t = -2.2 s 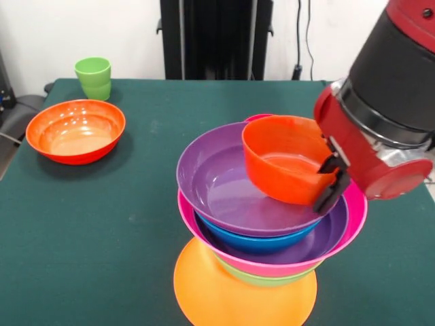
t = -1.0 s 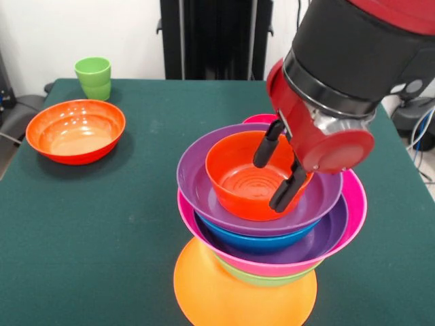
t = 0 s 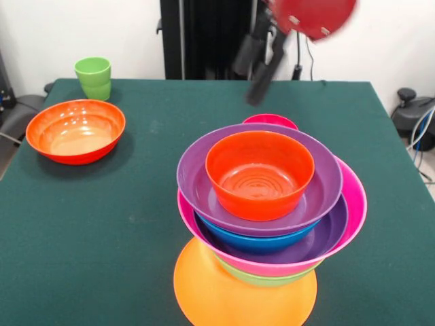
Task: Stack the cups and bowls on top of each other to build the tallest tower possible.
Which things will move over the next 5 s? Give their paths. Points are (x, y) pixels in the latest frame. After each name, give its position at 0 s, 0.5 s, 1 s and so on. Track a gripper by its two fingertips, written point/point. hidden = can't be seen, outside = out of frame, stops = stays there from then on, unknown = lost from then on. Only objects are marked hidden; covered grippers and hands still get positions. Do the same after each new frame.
gripper: (248, 99)/(240, 75) (107, 66)/(109, 50) (21, 84)/(24, 68) (62, 107)/(61, 91) (110, 113)/(105, 98) (114, 103)/(108, 89) (106, 89)/(100, 75) (108, 74)/(102, 62) (108, 71)/(102, 59) (96, 71)/(90, 60) (86, 73)/(81, 61)

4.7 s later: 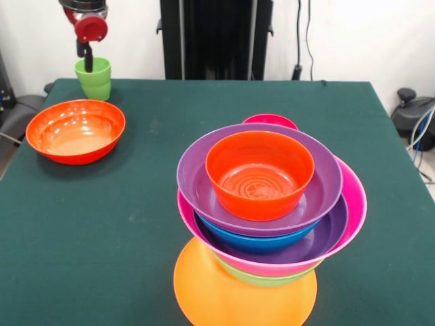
gripper: (88, 71)/(83, 59) (91, 76)/(85, 65) (102, 82)/(96, 72) (106, 87)/(99, 77) (121, 93)/(115, 85) (124, 90)/(124, 90) (120, 88)/(120, 88) (117, 80)/(117, 80) (116, 74)/(116, 74) (118, 78)/(110, 67) (109, 73)/(102, 63)

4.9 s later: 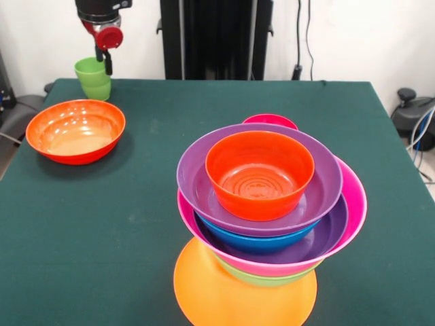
green cup: (94, 79) (94, 79) (97, 76) (98, 70) (95, 66) (91, 68) (85, 65) (76, 54) (68, 44) (47, 33) (21, 38)
gripper: (109, 74)/(103, 63) (109, 73)/(103, 63) (115, 75)/(109, 66) (115, 75)/(111, 68) (107, 75)/(107, 75) (106, 76)/(106, 76) (97, 75)/(97, 75) (93, 62)/(93, 62) (86, 54)/(86, 54) (62, 43)/(62, 43) (34, 41)/(34, 41)

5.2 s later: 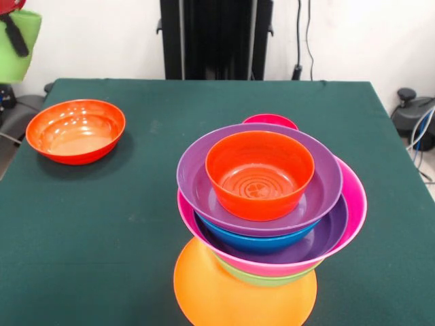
green cup: (9, 46) (25, 86) (57, 107) (110, 87) (156, 70) (187, 87) (194, 117) (199, 132) (219, 135) (245, 129) (273, 123)
gripper: (23, 53)/(23, 53) (18, 103)/(18, 103) (69, 123)/(69, 123) (123, 101)/(123, 101) (181, 78)/(181, 78) (204, 100)/(204, 100) (204, 132)/(204, 132) (210, 149)/(210, 149) (232, 153)/(232, 153) (261, 149)/(261, 149) (291, 142)/(291, 142)

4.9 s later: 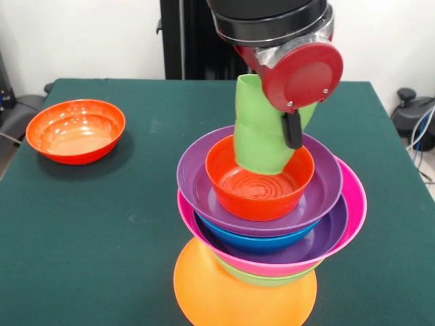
green cup: (273, 123) (276, 125) (275, 124) (270, 130) (265, 139) (259, 142) (256, 139) (252, 143) (247, 156) (249, 161) (254, 160)
gripper: (289, 142)/(289, 142) (292, 144)/(292, 144) (290, 143)/(290, 143) (289, 144)/(289, 144) (282, 156)/(282, 156) (273, 162)/(273, 162) (268, 158)/(268, 158) (264, 158)/(264, 158) (253, 179)/(253, 179) (255, 182)/(255, 182) (261, 180)/(261, 180)

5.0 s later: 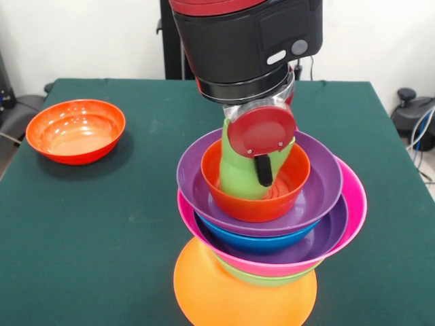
green cup: (254, 160) (262, 161) (261, 162) (249, 163) (238, 164) (239, 162) (238, 160) stops
gripper: (261, 180)/(261, 180) (270, 181)/(270, 181) (269, 182)/(269, 182) (263, 196)/(257, 170) (263, 197)/(257, 170) (269, 191)/(262, 165) (256, 172)/(250, 146) (254, 145)/(246, 121) (244, 102)/(237, 80) (192, 94)/(190, 73) (153, 108)/(153, 88)

